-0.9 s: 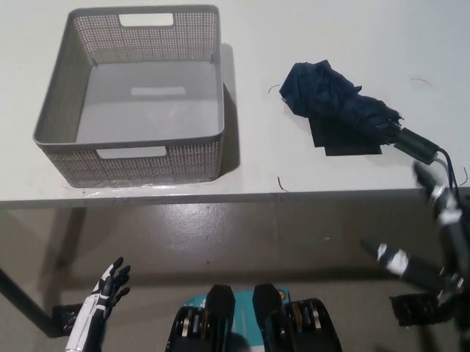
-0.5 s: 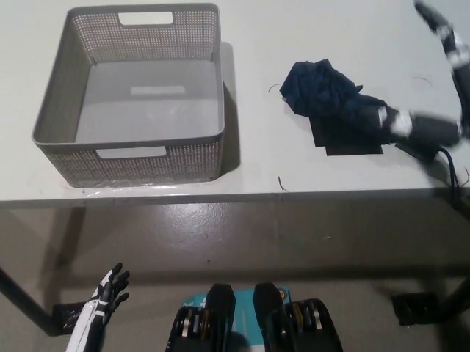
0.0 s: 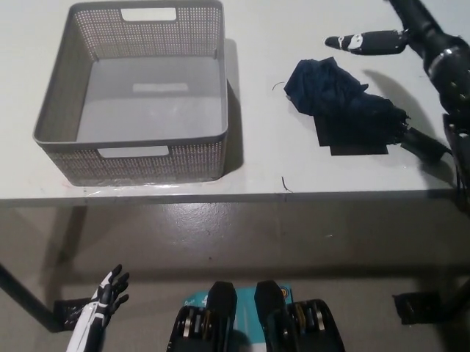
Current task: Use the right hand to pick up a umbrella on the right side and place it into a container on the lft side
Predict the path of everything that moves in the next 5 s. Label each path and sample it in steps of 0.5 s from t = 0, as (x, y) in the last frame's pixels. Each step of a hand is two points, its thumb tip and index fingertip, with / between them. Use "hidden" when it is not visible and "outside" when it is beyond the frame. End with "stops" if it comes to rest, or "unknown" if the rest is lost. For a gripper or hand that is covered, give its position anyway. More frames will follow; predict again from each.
navy folded umbrella: (352, 107) (352, 107) (356, 110) (357, 118) (350, 108) (307, 55) hidden (101, 15) (148, 61) (174, 102) (175, 103)
left robot hand: (109, 285)/(120, 265) (107, 292)/(120, 271) (111, 296)/(123, 273) (112, 298)/(124, 273) (112, 301)/(124, 276) (112, 304)/(124, 279) (114, 306)/(127, 281) (117, 303)/(130, 278) (121, 293)/(135, 268) (138, 278)/(153, 254) (144, 280)/(159, 256)
right robot hand: (326, 42)/(361, 0) (326, 105)/(352, 61) (331, 141)/(359, 94) (340, 141)/(363, 104) (336, 126)/(357, 93) (298, 74)/(318, 41) (166, 15)/(187, 1) (99, 22)/(119, 1) (148, 78)/(159, 27) (183, 79)/(193, 16) (197, 26)/(222, 0)

